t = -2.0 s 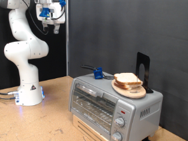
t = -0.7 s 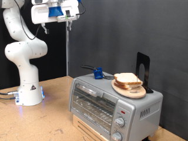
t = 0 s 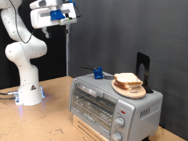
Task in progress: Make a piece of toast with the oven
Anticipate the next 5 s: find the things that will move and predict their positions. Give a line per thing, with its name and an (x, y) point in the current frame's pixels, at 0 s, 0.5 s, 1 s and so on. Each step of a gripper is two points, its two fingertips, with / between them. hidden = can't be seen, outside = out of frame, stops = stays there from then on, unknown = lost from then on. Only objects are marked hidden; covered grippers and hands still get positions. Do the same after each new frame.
glass toaster oven door: (92, 106) (92, 106) (92, 106) (92, 106) (92, 106) (92, 106) (91, 107) (88, 109) (85, 110) (84, 111) (82, 114)
gripper: (50, 37)/(66, 34) (54, 42)/(70, 37) (61, 59)/(78, 55) (65, 75)/(82, 71) (69, 75)/(85, 69) (67, 82)/(82, 77) (69, 90)/(84, 85) (61, 92)/(77, 88) (51, 99)/(69, 95) (49, 108)/(67, 104) (53, 106)/(72, 101)

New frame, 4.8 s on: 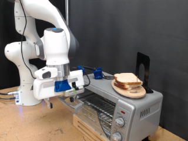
glass toaster oven door: (83, 113) (81, 115) (79, 118) (76, 123) (73, 129) (72, 132) stops
gripper: (52, 107)/(71, 102) (50, 108)/(69, 103) (44, 113)/(63, 110) (35, 122)/(56, 119) (31, 135)/(52, 133) outside outside (24, 137)/(45, 134) (40, 127)/(58, 118) (48, 104)/(62, 92) (48, 97)/(61, 86)

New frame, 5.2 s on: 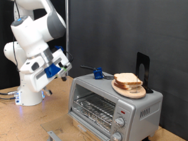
gripper: (51, 93)/(64, 81) (61, 71)/(72, 62) (68, 60)/(78, 52) (83, 41)/(88, 33) (88, 39)/(92, 34) (88, 44)/(91, 38) (90, 48)/(92, 43) (91, 59)/(93, 53) (92, 67)/(93, 62) (95, 71)/(95, 65) (96, 73)/(97, 67)

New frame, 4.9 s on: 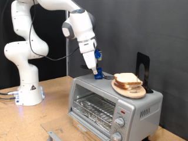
spatula with blue grip block: (100, 73) (100, 73) (100, 73) (101, 68) (102, 63) (100, 60) (93, 59) (85, 58) (79, 59) (75, 62) (72, 63)
gripper: (96, 73)/(97, 67) (96, 75)/(97, 69) (97, 76)/(98, 70) (98, 75)/(98, 71) (101, 71)/(101, 66) (101, 63)/(101, 59) (97, 60)/(99, 55) (82, 58)/(86, 53) (72, 62)/(77, 58) (68, 65)/(73, 61) (66, 64)/(70, 61)

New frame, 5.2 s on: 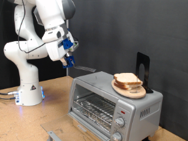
spatula with blue grip block: (72, 63) (74, 64) (75, 64) (80, 67) (84, 69) (88, 71) (90, 70) (92, 69) (93, 68) (93, 66) (93, 64)
gripper: (66, 64)/(70, 60) (69, 67)/(73, 62) (71, 66)/(74, 62) (76, 68)/(79, 64) (81, 72)/(84, 68) (85, 72)/(87, 68) (87, 72)/(89, 68) (89, 70)/(91, 66) (88, 70)/(90, 66) (88, 69)/(90, 64) (88, 65)/(90, 61)

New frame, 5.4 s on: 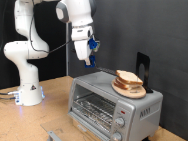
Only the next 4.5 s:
spatula with blue grip block: (93, 63) (95, 66) (100, 67) (104, 68) (107, 71) (110, 72) (111, 72) (113, 70) (112, 70) (108, 74)
slice of white bread: (129, 77) (130, 79) (131, 79) (132, 79) (132, 79) (132, 79) (132, 78) (133, 75) (132, 75) (131, 79)
gripper: (89, 64)/(91, 60) (91, 67)/(94, 63) (95, 70)/(97, 66) (100, 70)/(102, 66) (103, 73)/(106, 69) (106, 74)/(108, 69) (107, 74)/(109, 69) (110, 73)/(112, 68) (108, 73)/(110, 68) (104, 77)/(107, 72)

